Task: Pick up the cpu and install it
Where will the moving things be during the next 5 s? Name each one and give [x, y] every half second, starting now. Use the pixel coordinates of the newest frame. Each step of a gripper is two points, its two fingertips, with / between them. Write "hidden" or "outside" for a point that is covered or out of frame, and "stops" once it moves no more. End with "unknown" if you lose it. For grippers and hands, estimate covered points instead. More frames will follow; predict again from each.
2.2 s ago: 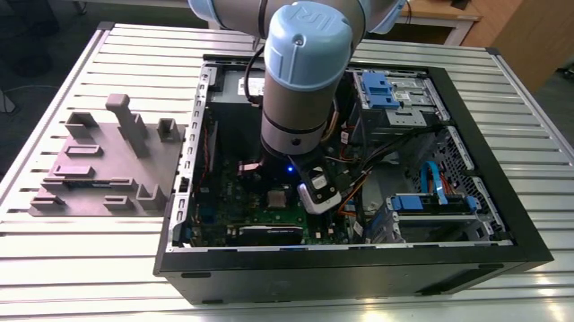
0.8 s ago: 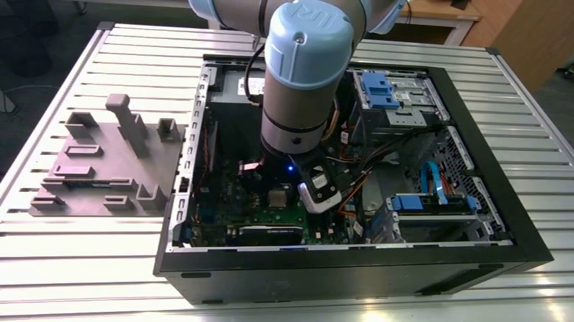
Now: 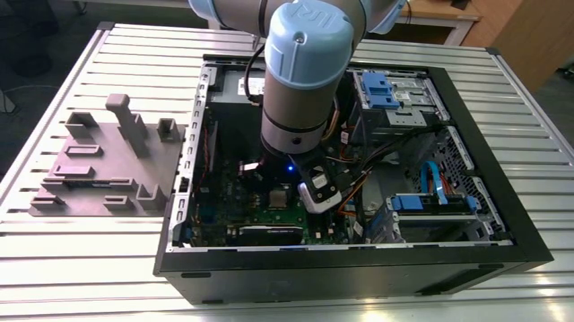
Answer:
gripper: [293, 204]/[272, 204] [293, 204]/[272, 204] [293, 204]/[272, 205] [294, 205]/[272, 205] [296, 204]/[269, 205] [296, 204]/[269, 204] [296, 202]/[269, 202] [296, 200]/[268, 200] [295, 198]/[269, 199] [288, 198]/[275, 199] [282, 198]/[281, 198]

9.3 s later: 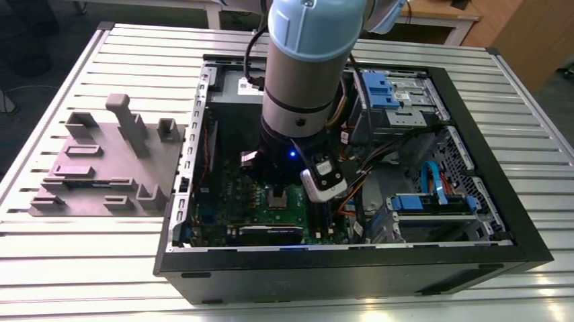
gripper: [282, 195]/[281, 195] [282, 195]/[281, 195] [282, 195]/[281, 195] [282, 194]/[282, 194] [282, 193]/[282, 193] [282, 193]/[282, 193] [284, 191]/[284, 191] [286, 189]/[286, 189] [288, 186]/[287, 186] stops

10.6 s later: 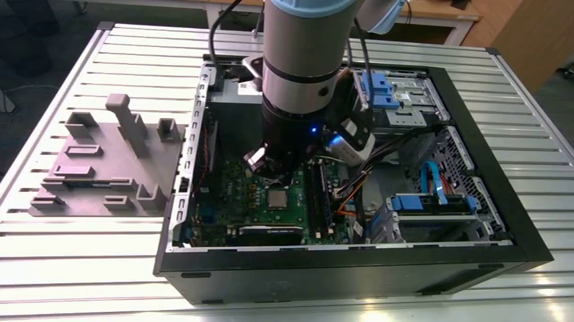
gripper: [288, 184]/[288, 184] [288, 184]/[288, 184] [288, 184]/[288, 184] [288, 184]/[288, 184] [288, 184]/[288, 184] [293, 183]/[293, 184] [302, 177]/[302, 177] stops

